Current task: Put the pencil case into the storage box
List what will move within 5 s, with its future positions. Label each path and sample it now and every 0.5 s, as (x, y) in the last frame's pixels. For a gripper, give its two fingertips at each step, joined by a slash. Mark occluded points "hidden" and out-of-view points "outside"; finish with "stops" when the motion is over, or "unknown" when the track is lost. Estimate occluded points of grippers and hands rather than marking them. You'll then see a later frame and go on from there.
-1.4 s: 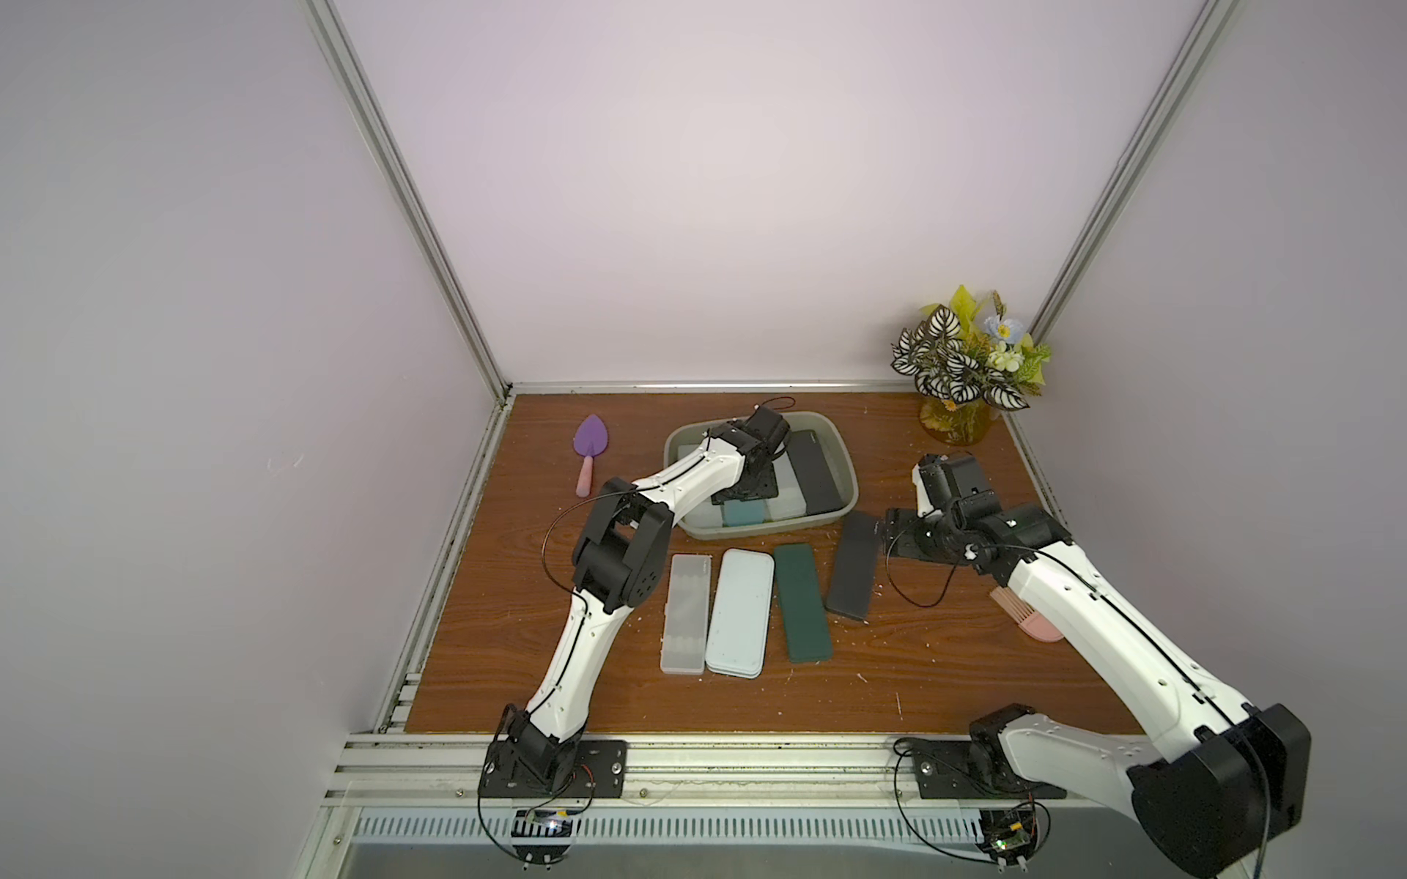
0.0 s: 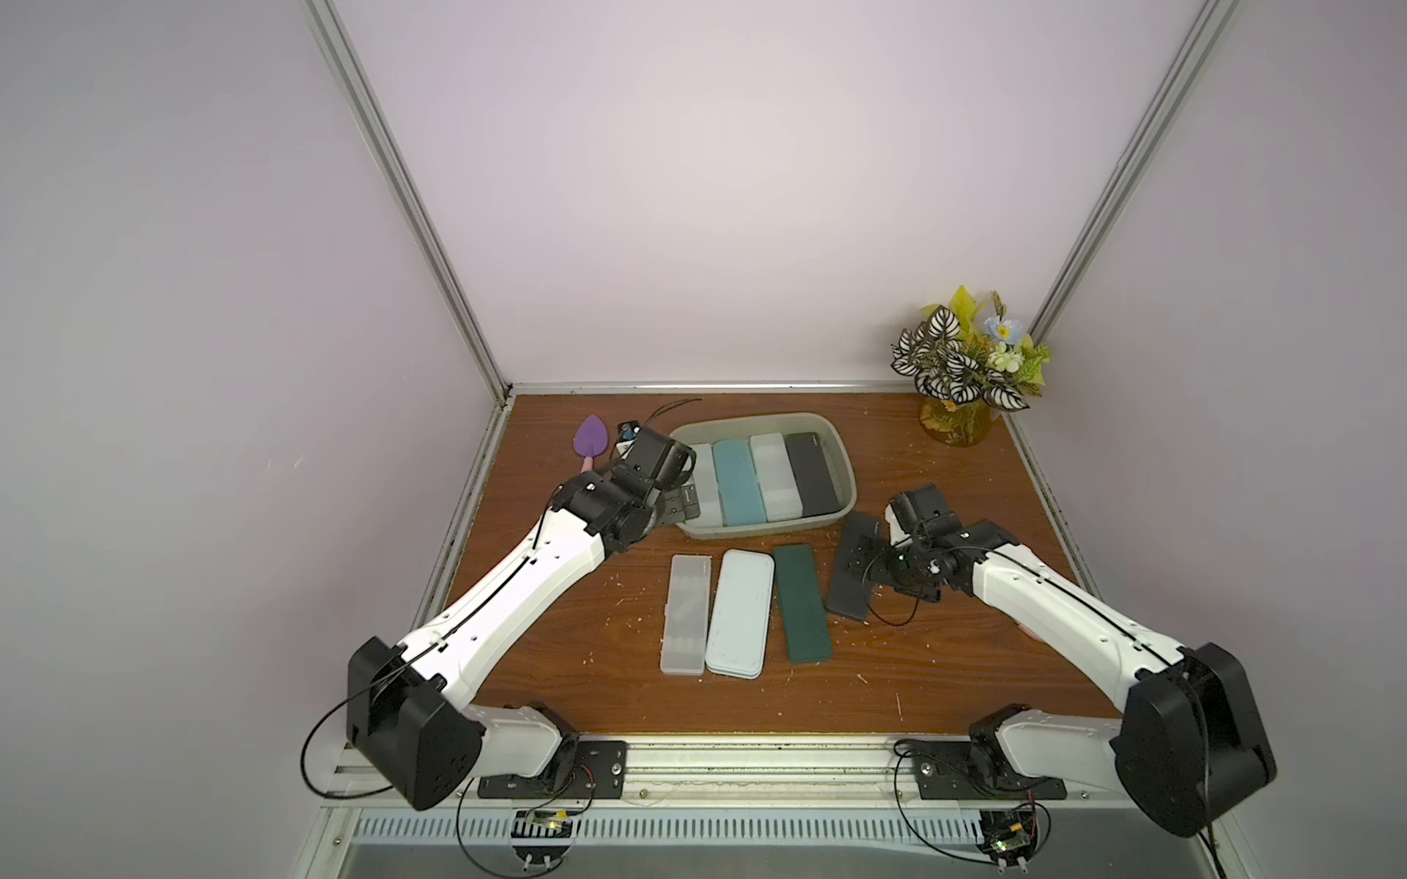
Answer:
black pencil case: (853, 565) (851, 565) (850, 565) (849, 565) (852, 567) (868, 562) (862, 491) (811, 438) (813, 451) (814, 463) (816, 468)
robot's right gripper: (847, 566)/(896, 580) (835, 559)/(884, 575) (835, 565)/(880, 579) (825, 564)/(873, 577) (834, 569)/(873, 580) (855, 579)/(895, 588) (845, 491)/(887, 493) (794, 445)/(831, 438) (799, 462)/(833, 455) stops

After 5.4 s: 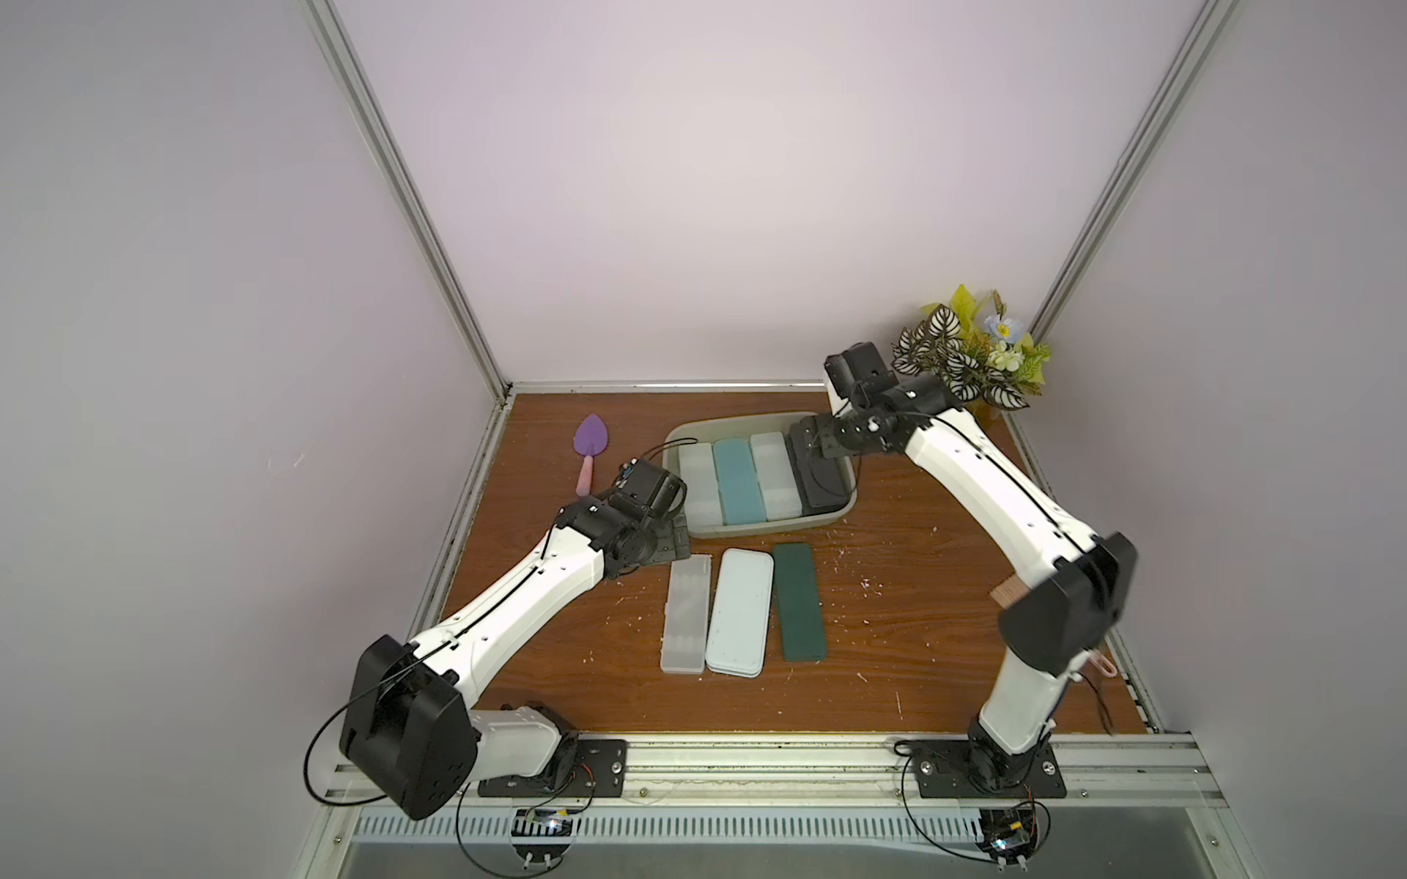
translucent frosted pencil case: (686, 613) (686, 613) (686, 613) (685, 614) (684, 615) (684, 615) (680, 613) (675, 610) (679, 581) (689, 534) (699, 487)
robot's left gripper: (622, 550)/(676, 539) (637, 584)/(692, 578) (653, 589)/(707, 584) (655, 596)/(708, 592) (656, 609)/(709, 606) (656, 629)/(709, 627) (659, 638)/(702, 636) (656, 642)/(693, 639) (666, 557)/(705, 553) (707, 466)/(742, 465) (692, 478)/(724, 478)
robot's right gripper: (812, 444)/(863, 436) (851, 565)/(902, 563) stops

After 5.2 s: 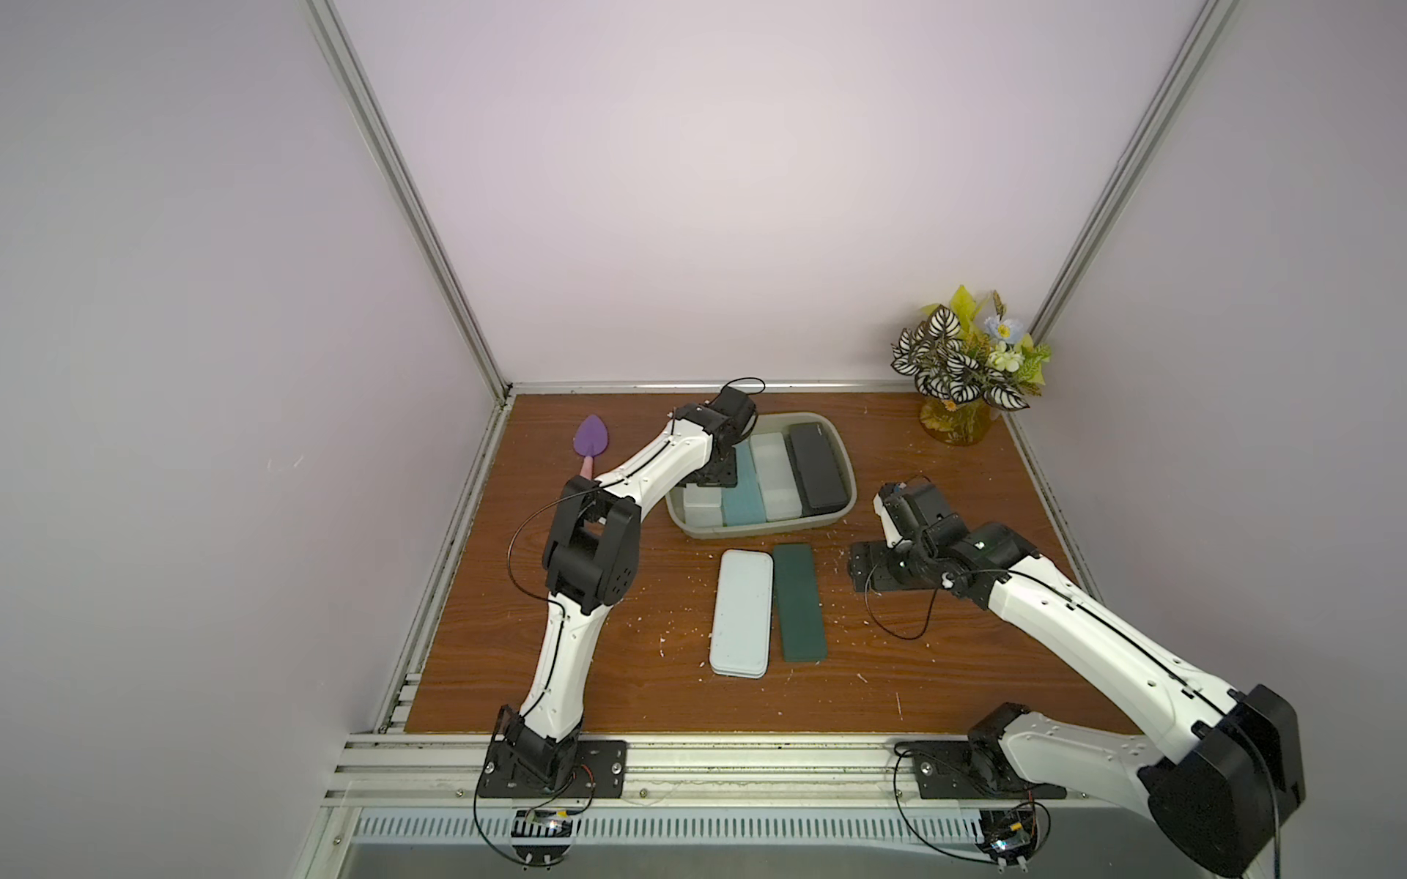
robot's left gripper: (686, 479)/(718, 478) (683, 481)/(718, 480) (676, 449)/(725, 443) (614, 510)/(672, 500) (652, 436)/(690, 429) (695, 400)/(695, 400) (701, 403)/(701, 403) (696, 432)/(696, 432) (656, 406)/(688, 400) (601, 486)/(639, 478) (586, 506)/(626, 495)
robot's right gripper: (849, 567)/(900, 564) (848, 567)/(899, 564) (845, 571)/(895, 570) (807, 593)/(857, 593) (804, 596)/(852, 595) (804, 600)/(851, 597) (799, 605)/(846, 600) (800, 603)/(846, 598) (801, 612)/(851, 608) (788, 624)/(838, 617) (780, 630)/(831, 621)

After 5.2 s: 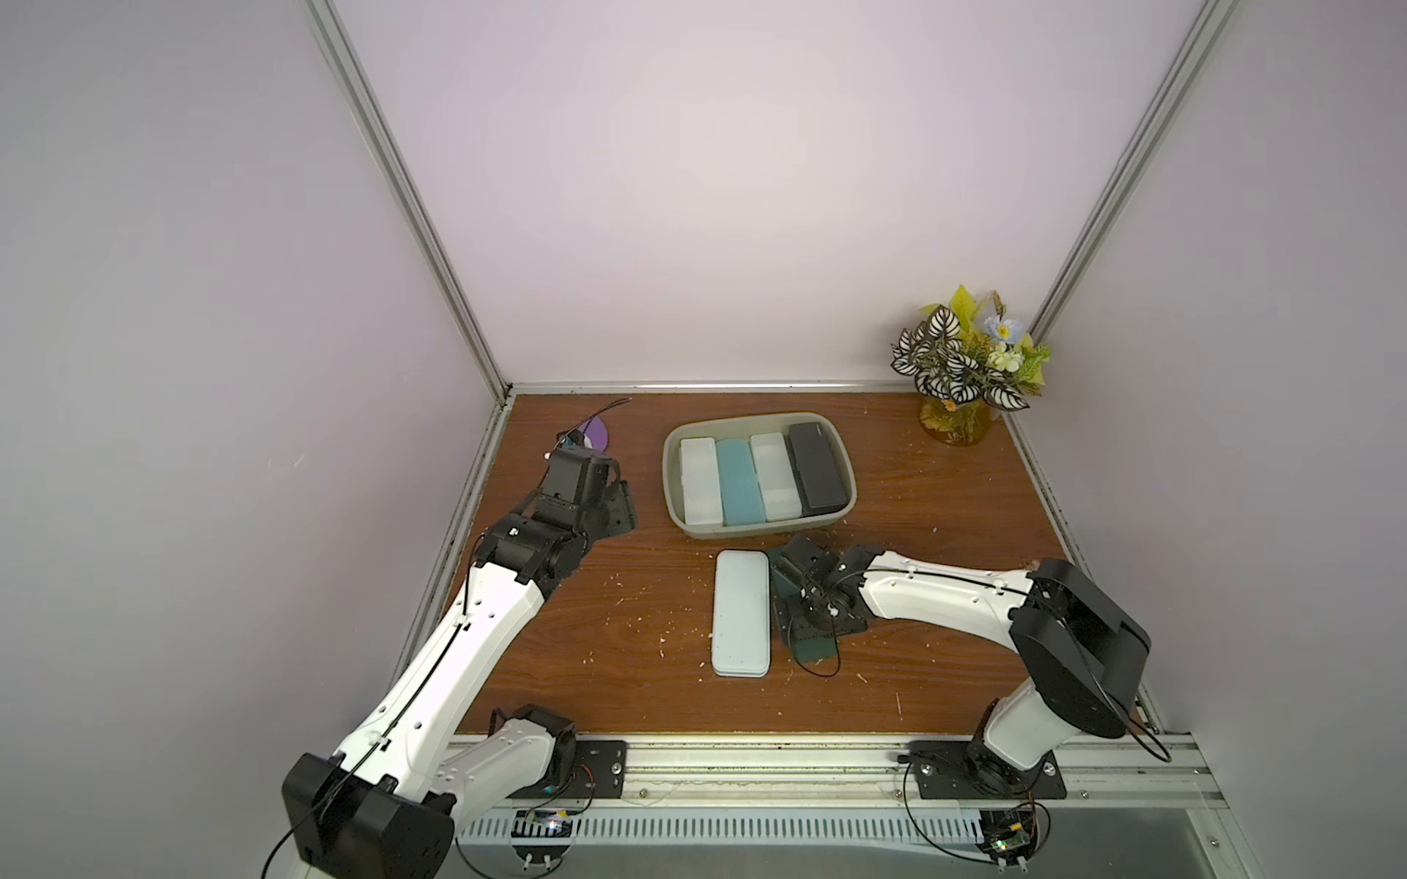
dark green pencil case: (802, 602) (807, 604) (822, 579) (786, 492) (772, 459) stops
robot's left gripper: (586, 506)/(625, 495) (586, 509)/(625, 498) (586, 512)/(625, 501) (585, 514)/(624, 502) (587, 515)/(627, 503) (590, 516)/(629, 504) (591, 516)/(630, 504) (591, 516)/(630, 504) (630, 549)/(668, 541) (663, 611)/(698, 600) (691, 619)/(722, 606)
robot's right gripper: (787, 629)/(834, 621) (795, 635)/(833, 627) (818, 622)/(858, 611) (768, 503)/(806, 496) (756, 476)/(790, 470) (766, 477)/(800, 471) (766, 481)/(801, 475) (762, 480)/(802, 473) (779, 536)/(821, 531) (772, 611)/(806, 612) (762, 619)/(791, 622)

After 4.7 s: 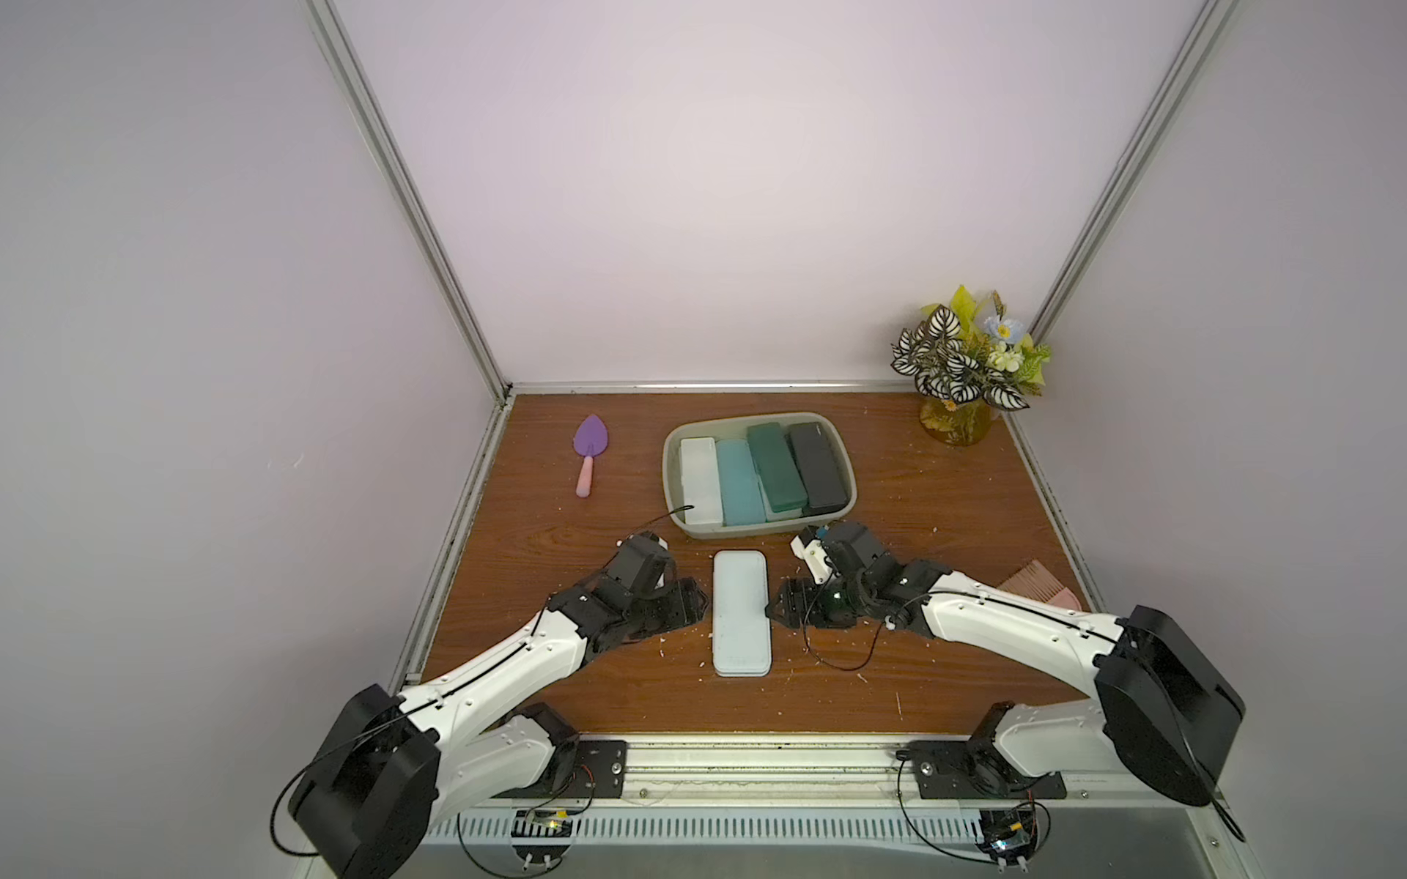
pale blue rounded pencil case: (741, 613) (741, 613) (737, 612) (731, 610) (728, 610) (724, 608) (719, 548) (731, 473) (739, 465) stops
robot's left gripper: (675, 612)/(708, 601) (698, 617)/(727, 605) (715, 615)/(740, 603) (715, 622)/(735, 611) (715, 628)/(730, 618) (716, 624)/(725, 619) (706, 561)/(717, 556) (727, 467)/(739, 462) (736, 475)/(746, 470) (740, 475)/(750, 469) (730, 482)/(757, 467)
robot's right gripper: (767, 611)/(798, 613) (760, 619)/(785, 622) (752, 624)/(770, 629) (741, 614)/(755, 619) (741, 617)/(755, 622) (740, 625)/(755, 630) (765, 601)/(783, 604) (796, 592)/(816, 596) (808, 585)/(828, 590) stops

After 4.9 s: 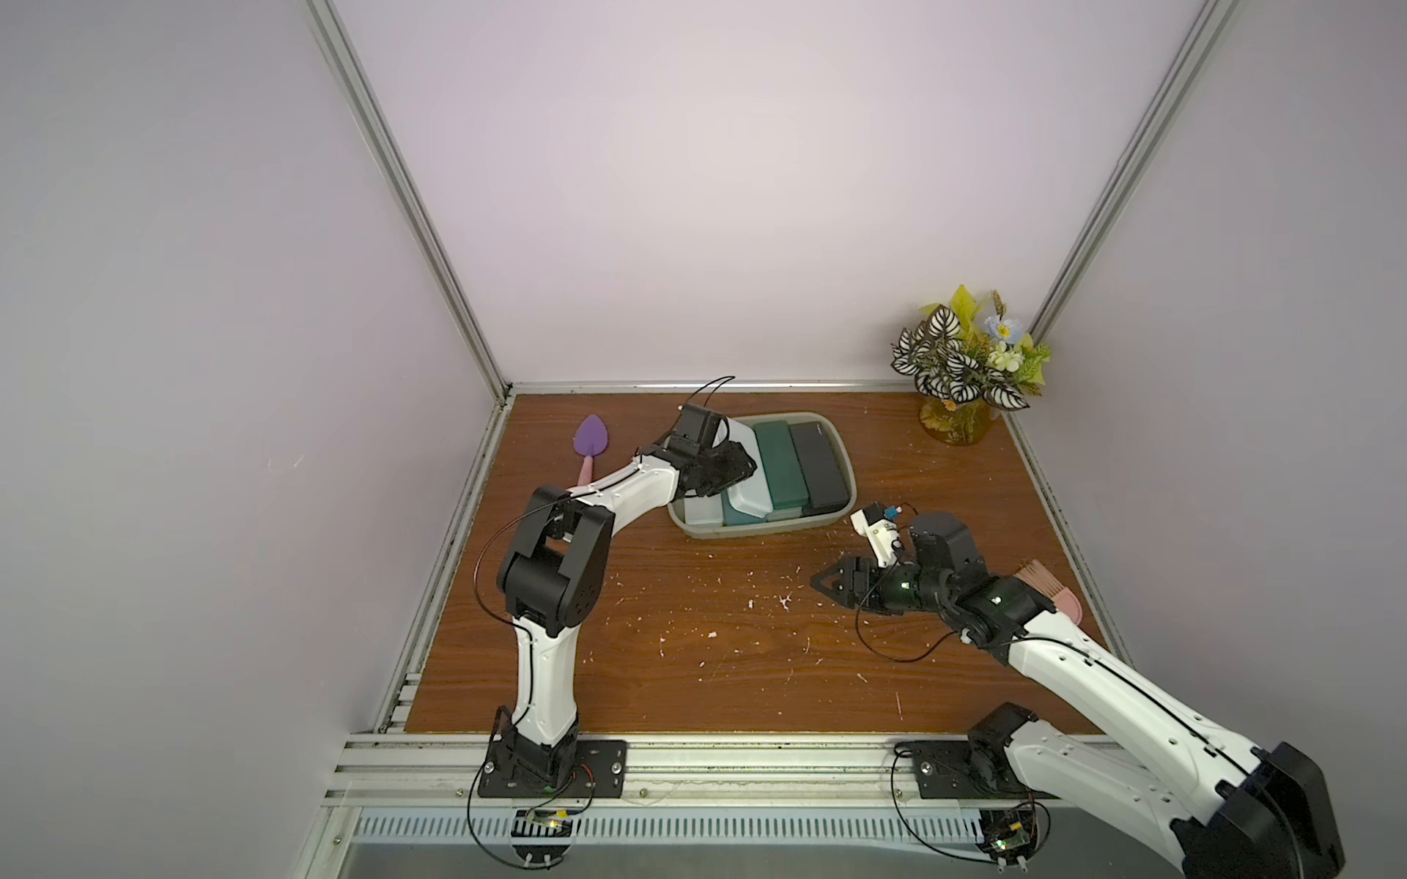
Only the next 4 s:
robot's left gripper: (735, 478)/(756, 466) (720, 464)/(757, 449) (694, 439)/(734, 427) (590, 507)/(645, 495) (545, 519)/(600, 504) (518, 532)/(574, 512) (516, 540)/(569, 520) (533, 514)/(585, 503) (535, 517)/(588, 507)
robot's right gripper: (813, 580)/(832, 586) (812, 581)/(831, 586) (816, 584)/(837, 588) (852, 541)/(888, 545) (925, 510)/(983, 515) (945, 525)/(1005, 539) (932, 514)/(988, 523) (925, 506)/(980, 512) (925, 507)/(980, 512)

